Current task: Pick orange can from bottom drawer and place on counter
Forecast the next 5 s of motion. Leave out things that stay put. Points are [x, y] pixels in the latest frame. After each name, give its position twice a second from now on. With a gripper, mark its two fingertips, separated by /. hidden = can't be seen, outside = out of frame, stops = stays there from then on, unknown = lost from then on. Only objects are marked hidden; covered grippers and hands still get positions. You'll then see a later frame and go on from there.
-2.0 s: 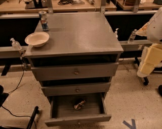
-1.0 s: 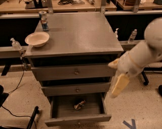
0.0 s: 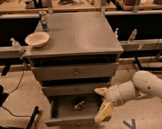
robot gripper: [94, 90]/[96, 121] [95, 98]/[99, 125] [95, 107]/[102, 128] [91, 113]/[99, 128] [87, 121]/[95, 128] [84, 117]/[92, 128] [80, 112]/[90, 128] [80, 105]/[85, 127] [84, 100]/[84, 124] [85, 99]/[83, 123] [86, 98]/[83, 121]

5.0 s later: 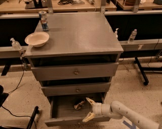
orange can: [79, 105] [79, 105] [79, 105] [79, 105] [79, 105] [79, 105] [79, 105] [79, 102] [80, 103] [85, 105] [92, 109]
robot gripper: [86, 98]/[83, 121] [88, 97]/[83, 118] [90, 96]/[84, 116] [88, 95]/[82, 113] [87, 93]/[80, 111] [85, 93]/[79, 109] [83, 94]/[77, 108] [82, 97]/[79, 106] [84, 98]/[81, 107] [88, 100]/[86, 110] [96, 104]/[94, 115]

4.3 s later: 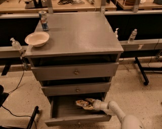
orange can: [82, 103] [90, 107] [97, 112] [104, 113] [111, 110] [122, 107] [132, 98] [133, 78] [120, 62] [118, 60] [116, 58]
robot gripper: [85, 99]/[83, 108] [93, 103]/[91, 113] [101, 106]/[99, 118] [108, 108]/[107, 121] [115, 104]/[114, 118] [126, 100]/[126, 116] [136, 90]/[136, 107] [137, 72]/[135, 88] [124, 57]/[122, 70] [122, 55]/[120, 68] [120, 52]/[118, 66]

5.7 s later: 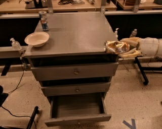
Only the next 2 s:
orange can: [117, 47] [112, 43] [105, 39] [99, 37] [95, 37]
robot gripper: [120, 41]/[118, 55] [115, 36]/[114, 51] [109, 33]/[107, 46] [103, 32]/[101, 44] [100, 32]/[97, 43]

